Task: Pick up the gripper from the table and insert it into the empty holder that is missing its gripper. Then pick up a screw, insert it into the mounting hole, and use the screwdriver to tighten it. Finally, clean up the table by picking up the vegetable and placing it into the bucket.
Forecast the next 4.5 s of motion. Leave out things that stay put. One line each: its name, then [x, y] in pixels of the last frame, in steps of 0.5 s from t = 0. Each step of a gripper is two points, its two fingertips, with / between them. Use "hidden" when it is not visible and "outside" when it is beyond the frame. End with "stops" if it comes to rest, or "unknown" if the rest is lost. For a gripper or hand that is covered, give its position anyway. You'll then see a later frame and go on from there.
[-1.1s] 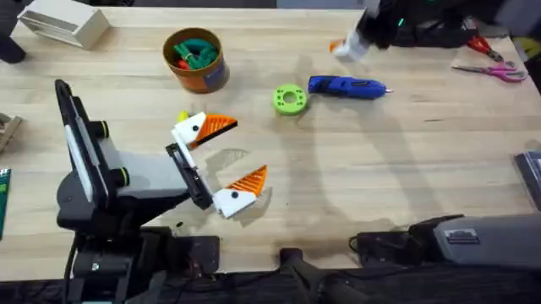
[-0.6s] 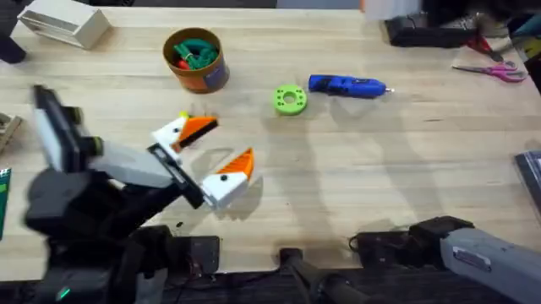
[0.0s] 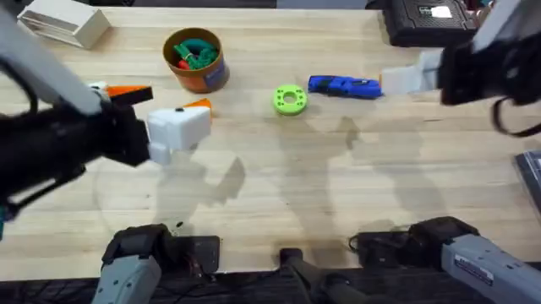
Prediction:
yellow toy corn: hidden hidden [183, 127] [183, 127] [183, 127] [183, 129] [171, 115] [175, 84] [184, 50] [189, 51]
left gripper: [152, 90]/[209, 101] [156, 113]/[206, 113] [160, 129]/[204, 123] [165, 134]/[206, 128] [174, 130]/[196, 128] [177, 131]/[191, 130] [166, 113]/[180, 112] [170, 81]/[183, 80] [178, 47]/[192, 46] [170, 48]/[203, 44]
right gripper: [380, 83]/[380, 78] [375, 92]/[375, 87] [372, 98]/[372, 93] stops

